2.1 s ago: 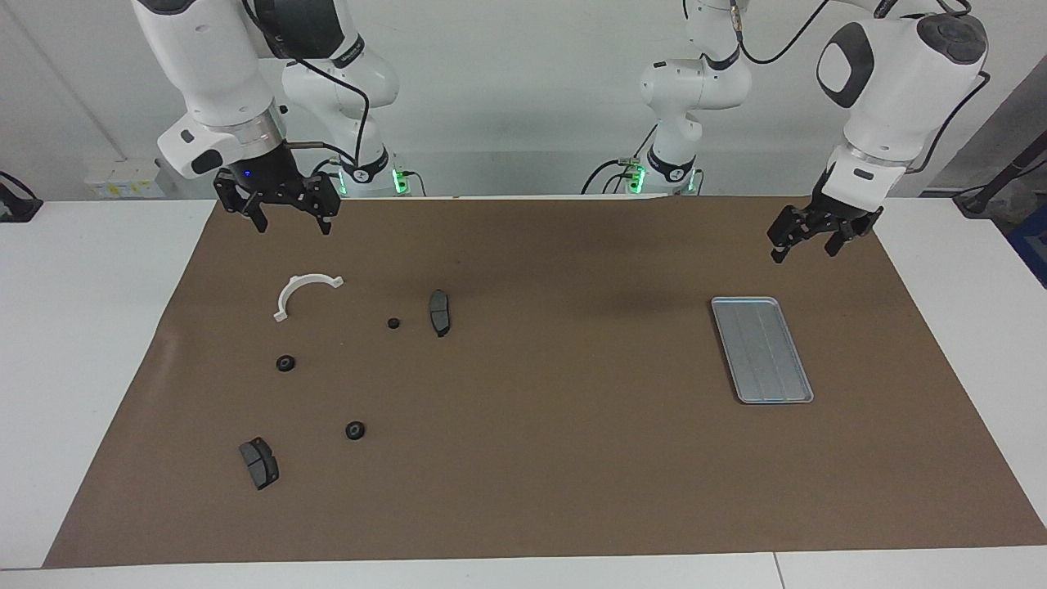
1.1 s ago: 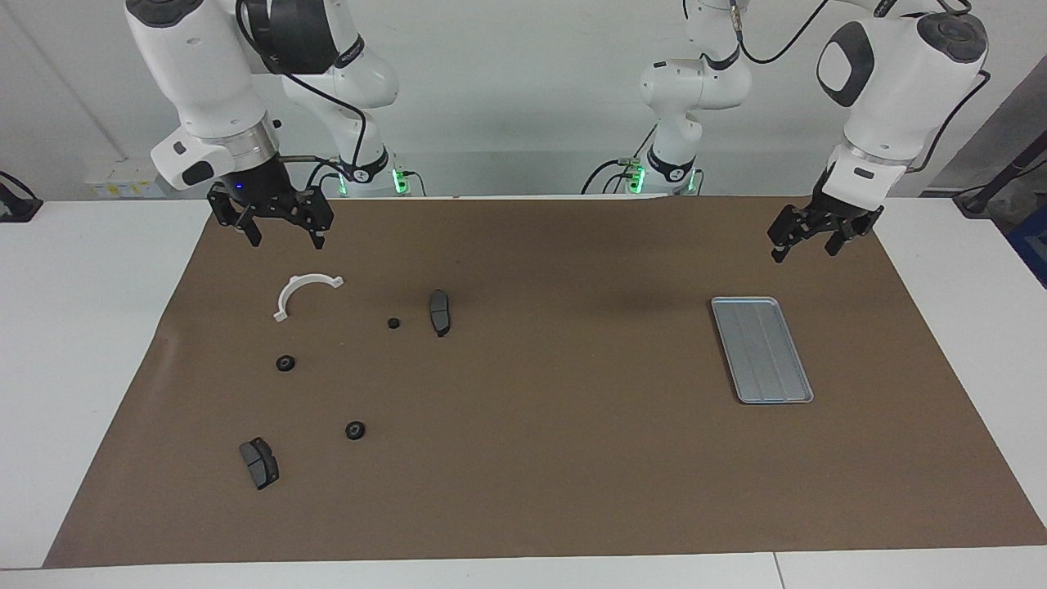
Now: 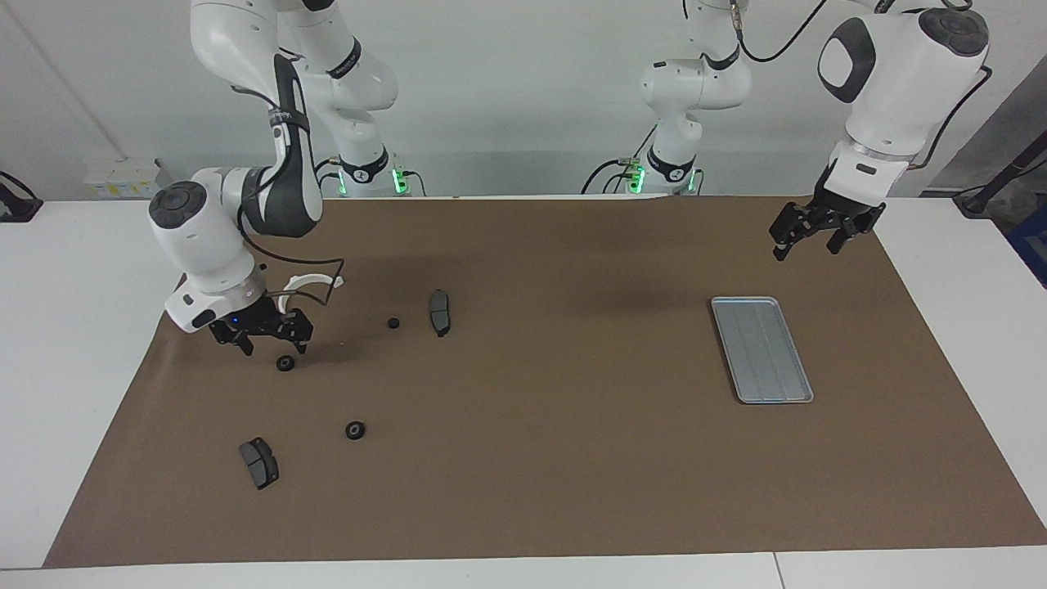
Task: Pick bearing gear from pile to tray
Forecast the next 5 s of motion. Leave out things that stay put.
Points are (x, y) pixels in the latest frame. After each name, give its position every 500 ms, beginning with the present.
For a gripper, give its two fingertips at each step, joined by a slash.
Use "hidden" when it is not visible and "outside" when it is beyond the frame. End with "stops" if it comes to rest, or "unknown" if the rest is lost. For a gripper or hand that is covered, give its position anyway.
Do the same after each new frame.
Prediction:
black bearing gear: (285, 363) (285, 363) (285, 363) (289, 364) (320, 365) (417, 359) (496, 354) (550, 347) stops
robot's left gripper: (784, 255)/(833, 248) (784, 255)/(833, 248) (784, 254)/(833, 248) (784, 254)/(833, 248) (783, 254)/(833, 248) (783, 254)/(833, 248) (783, 254)/(832, 248) (783, 254)/(833, 248) (779, 258)/(830, 252) (669, 276)/(721, 276) (586, 313)/(635, 315)
robot's right gripper: (252, 353)/(300, 352) (262, 366)/(308, 365) (269, 369)/(305, 368) (279, 367)/(296, 366) (305, 371)/(323, 371) (409, 361)/(426, 363) (505, 361)/(521, 363) (543, 352)/(558, 354) (507, 355)/(551, 362) (410, 336)/(455, 343) (370, 322)/(415, 325)

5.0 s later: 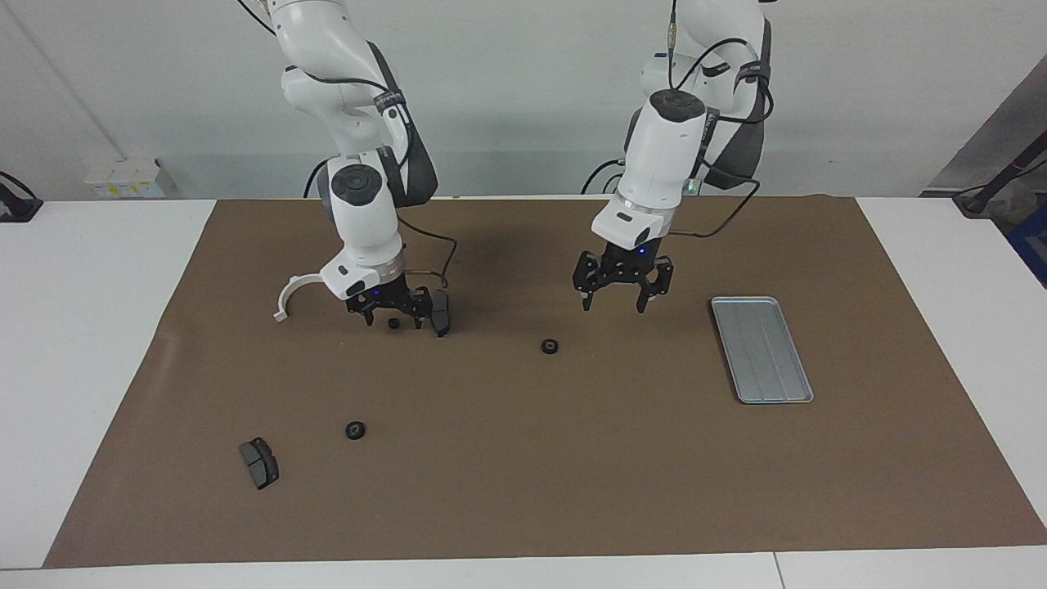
black bearing gear: (550, 347) (550, 347) (550, 347) (550, 347) (550, 347) (550, 347) (549, 346) (568, 352) (638, 382) (752, 383) (771, 383)
small black bearing gear: (393, 324) (393, 324) (393, 324) (393, 324) (393, 324) (406, 332) (444, 336) (464, 341) (502, 349) (543, 336) (550, 334)
robot's left gripper: (589, 310)/(638, 312) (544, 351)/(591, 353) (533, 359)/(578, 361) (537, 360)/(579, 363) (538, 356)/(568, 359) (533, 349)/(561, 352) (536, 346)/(557, 349) (539, 344)/(555, 346) (612, 377)/(630, 376) (753, 386)/(772, 386) (763, 372)/(792, 375)
robot's right gripper: (372, 323)/(416, 326) (371, 319)/(408, 323) (376, 320)/(403, 323) (385, 323)/(399, 324) (388, 327)/(399, 328) (411, 332)/(422, 333) (438, 336)/(449, 337) (454, 341)/(465, 342) (491, 351)/(502, 352) (542, 339)/(553, 340) (525, 337)/(554, 341)

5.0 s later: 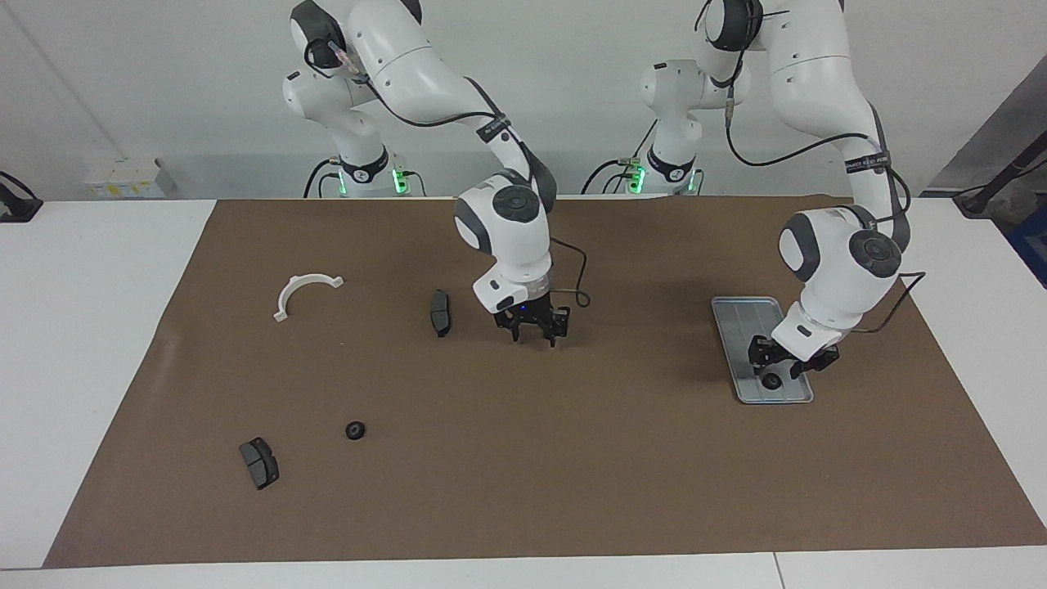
small black bearing gear: (550, 334) (550, 334) (550, 334) (550, 334) (550, 334) (550, 334) (551, 335) (600, 354) (680, 369) (756, 353) (768, 344)
black bearing gear: (355, 430) (355, 430) (355, 430) (355, 430) (355, 430) (355, 430) (358, 431) (374, 413) (423, 381) (515, 348) (540, 342)
robot's left gripper: (761, 372)/(793, 375) (693, 375)/(740, 375) (559, 359)/(603, 360) (536, 344)/(567, 347) (534, 335)/(559, 338) (537, 332)/(555, 334) (541, 333)/(552, 335) (566, 349)/(578, 349) (696, 377)/(707, 375) (769, 354)/(781, 355) (759, 333)/(782, 339)
robot's right gripper: (520, 339)/(552, 344) (432, 375)/(477, 384) (367, 403)/(413, 409) (341, 425)/(384, 431) (333, 430)/(370, 435) (339, 431)/(369, 436) (351, 433)/(369, 435) (347, 420)/(365, 422) (408, 386)/(427, 388) (509, 349)/(526, 352) (536, 345)/(551, 348)

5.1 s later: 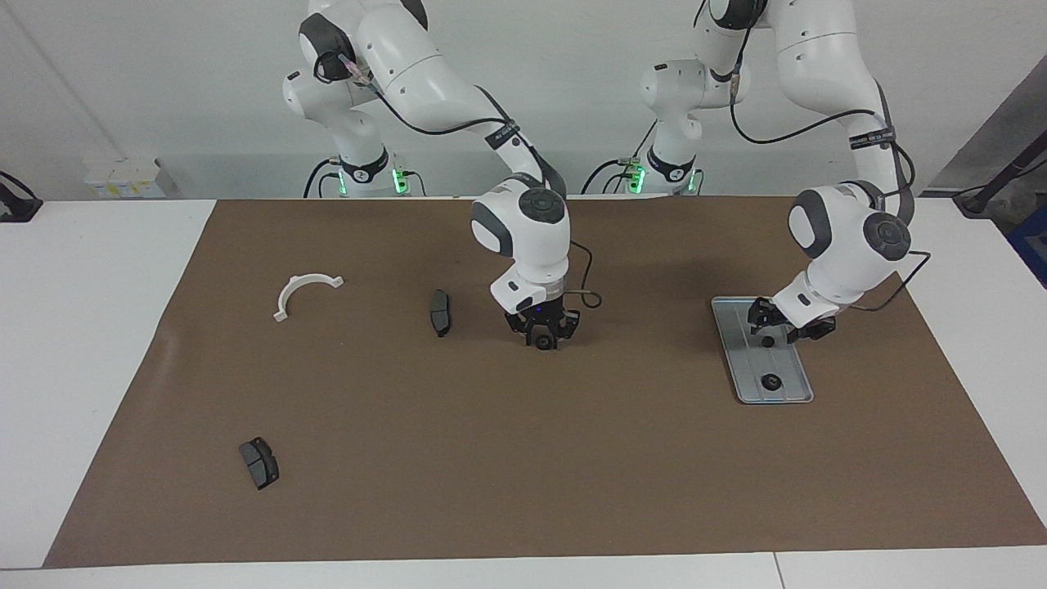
black bearing gear: (543, 342) (543, 342) (543, 342) (543, 342) (543, 342) (543, 342) (575, 355) (710, 361) (742, 333) stops
robot's left gripper: (757, 332)/(789, 340) (697, 355)/(744, 355) (561, 353)/(603, 354) (526, 357)/(560, 361) (529, 350)/(553, 354) (534, 346)/(550, 348) (558, 357)/(575, 357) (701, 370)/(719, 370) (738, 335)/(755, 339) (728, 323)/(771, 335) (754, 283)/(805, 288)
robot's right gripper: (531, 344)/(554, 347) (482, 351)/(528, 359) (370, 331)/(421, 339) (291, 278)/(347, 282) (244, 231)/(306, 234) (253, 219)/(312, 222) (250, 226)/(311, 229) stops

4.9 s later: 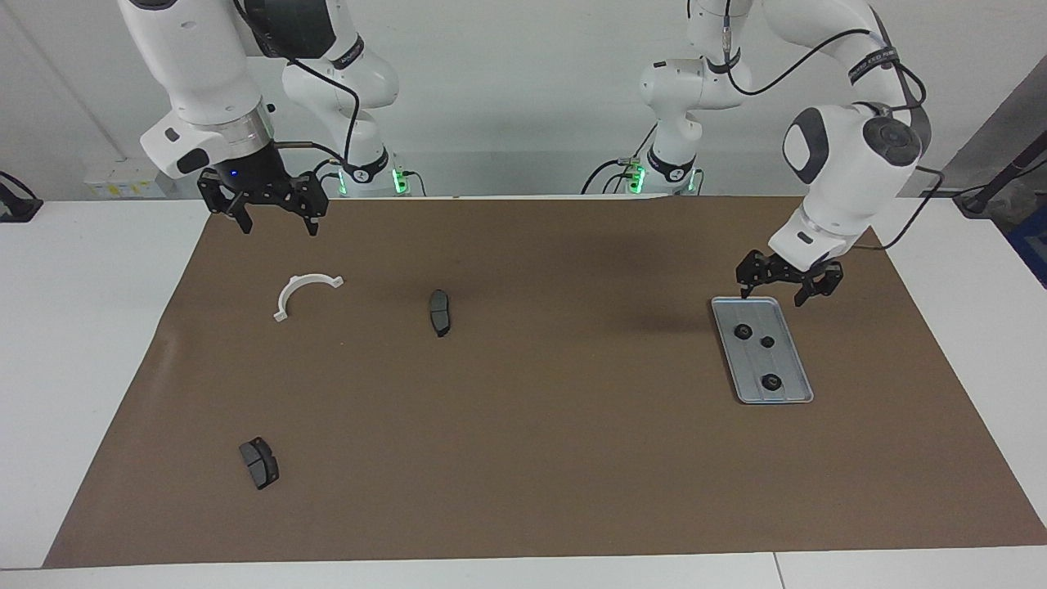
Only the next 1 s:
robot's left gripper: (748, 295)/(798, 301) (776, 233)/(830, 236) (782, 223)/(837, 226)

